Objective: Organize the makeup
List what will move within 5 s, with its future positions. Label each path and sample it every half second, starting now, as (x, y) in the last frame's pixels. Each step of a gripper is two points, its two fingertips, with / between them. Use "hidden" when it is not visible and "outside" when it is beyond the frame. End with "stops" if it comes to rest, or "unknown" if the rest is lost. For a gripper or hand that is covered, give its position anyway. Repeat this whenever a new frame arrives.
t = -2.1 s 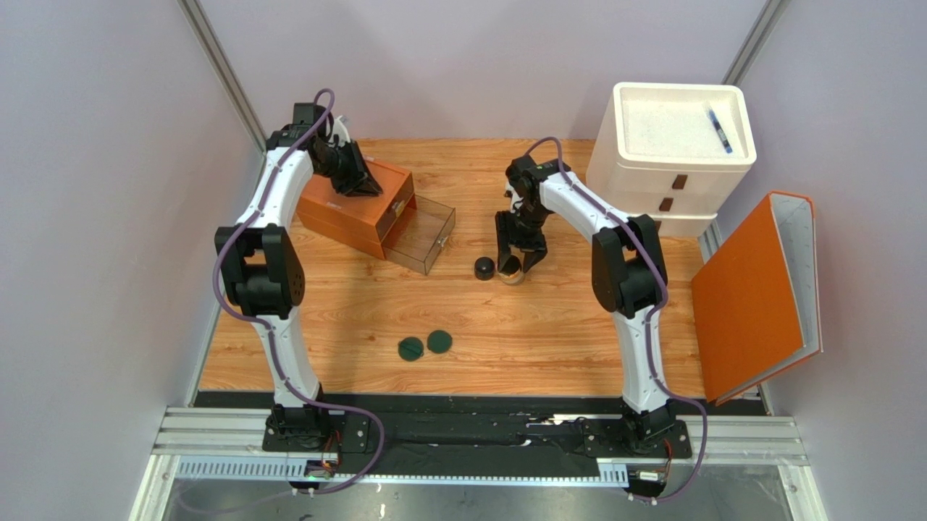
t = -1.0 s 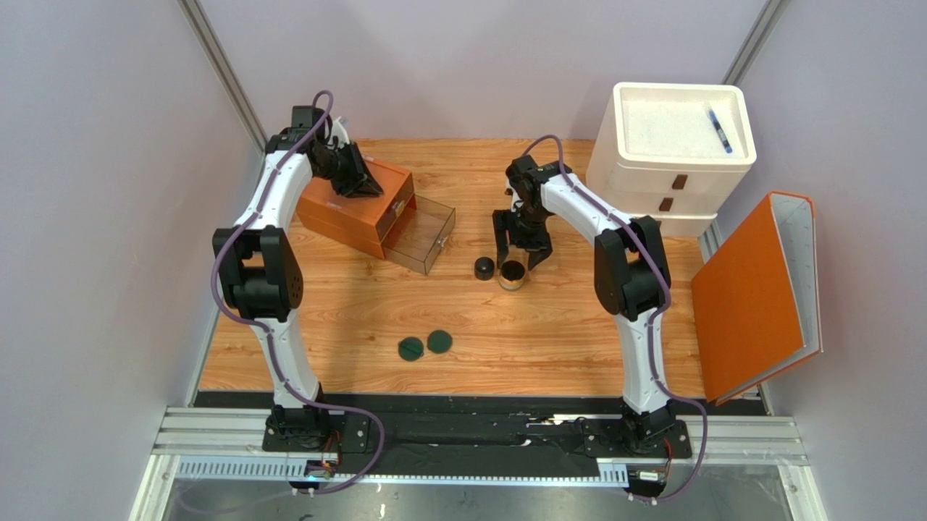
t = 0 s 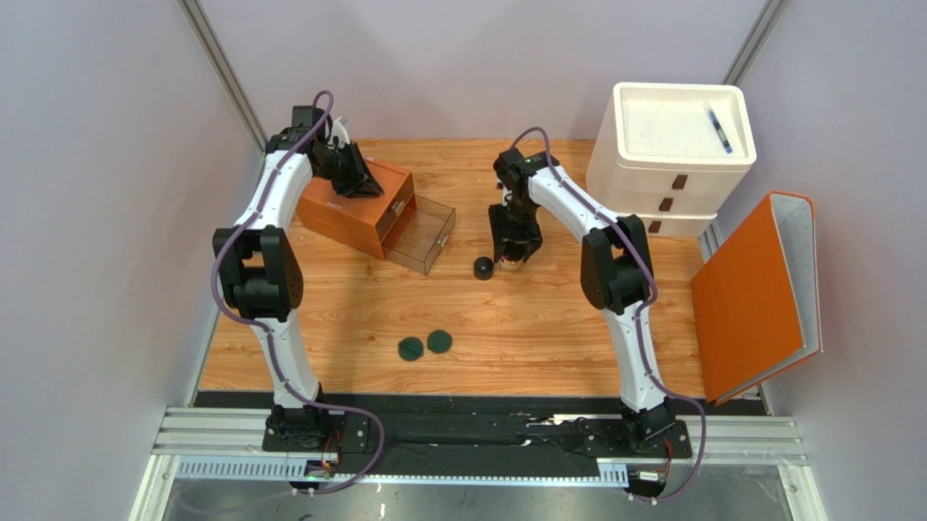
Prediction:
round gold cosmetic jar: (511, 256) (463, 228) (418, 220) (417, 219) (423, 226) (423, 226) (423, 226) (423, 226) (423, 226) (423, 226) hidden
small black cosmetic jar: (484, 268) (484, 268) (484, 268) (484, 268) (484, 268) (484, 268) (485, 267) (489, 265) (483, 232) (444, 218) (421, 235)
robot's right gripper: (500, 261)/(521, 260) (448, 215)/(466, 221) (409, 220)/(425, 229) (409, 206)/(431, 220) (428, 204)/(454, 215) (474, 261)/(508, 260) (480, 279)/(505, 277) (484, 275)/(500, 273) (477, 246)/(493, 245) (434, 225)/(450, 224) (413, 242)/(428, 245)

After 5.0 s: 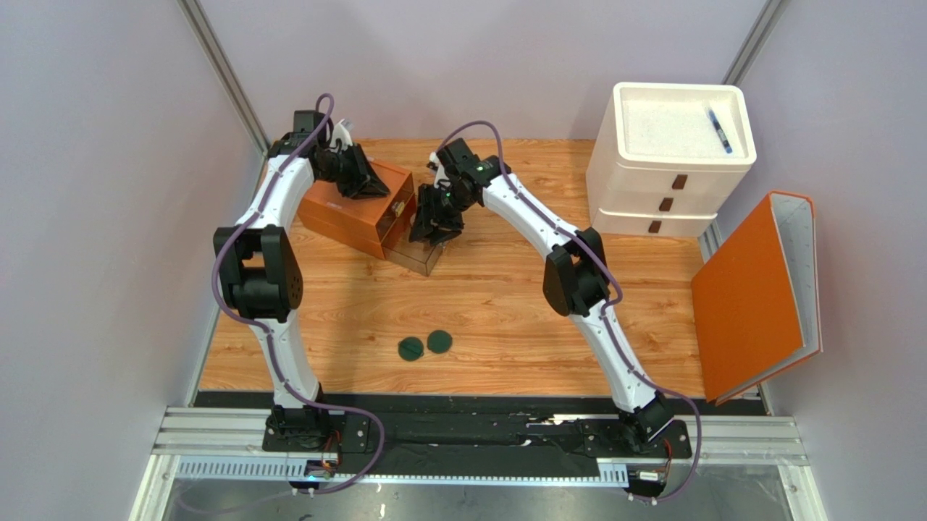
dark green round pad: (439, 342) (439, 342) (439, 342) (439, 342) (441, 340) (443, 339) (432, 229) (398, 247) (397, 247) hidden (397, 247)
robot's right gripper: (414, 241)/(429, 243) (407, 241)/(428, 246) (419, 236)/(440, 237) (431, 314)/(450, 303) (440, 346)/(455, 333) (448, 337)/(449, 336) (434, 228)/(435, 227) (411, 236)/(433, 231) (421, 257)/(445, 249) (405, 352)/(421, 331) (409, 355)/(417, 345)

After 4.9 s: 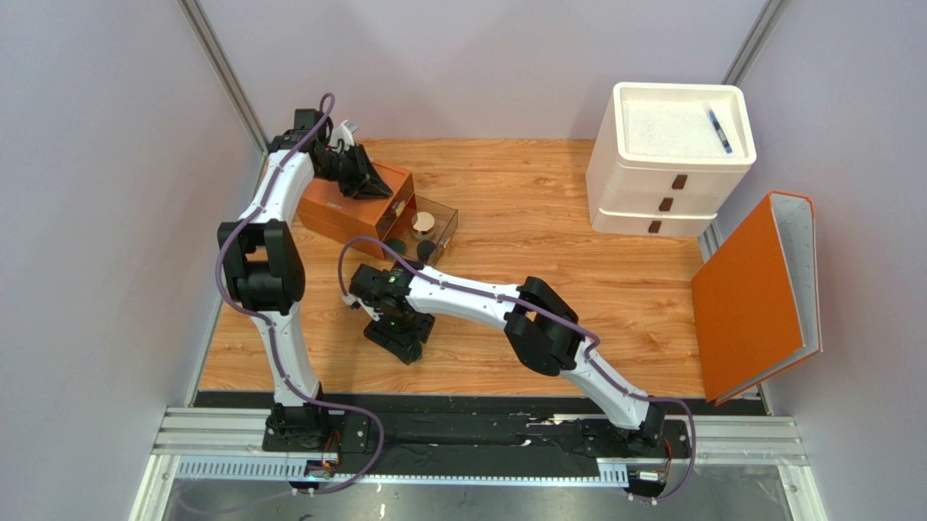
dark green round pad: (411, 349) (407, 350) (439, 263) (422, 236) (406, 246) (404, 247) (404, 247) (404, 247) hidden hidden hidden
clear organizer drawer: (420, 236) (420, 236) (420, 236) (420, 236) (420, 236) (420, 236) (420, 236) (416, 235) (385, 223) stops
robot's left gripper: (390, 196)/(393, 194) (390, 196)/(393, 194) (390, 195)/(392, 193) (389, 195)/(392, 193) (385, 195)/(388, 192) (385, 195)/(388, 192) (384, 195)/(387, 193) (384, 195)/(387, 192) (383, 195)/(386, 192) (378, 187)/(381, 184) (367, 156)/(379, 148)
robot's right gripper: (409, 362)/(424, 342) (412, 352)/(412, 351) (440, 271)/(440, 271) (423, 232)/(431, 230) (414, 231)/(439, 230) (447, 206)/(447, 206) (463, 232)/(463, 233) (447, 238)/(447, 238) (410, 224)/(410, 224) (403, 222)/(403, 222) (458, 149)/(477, 161)

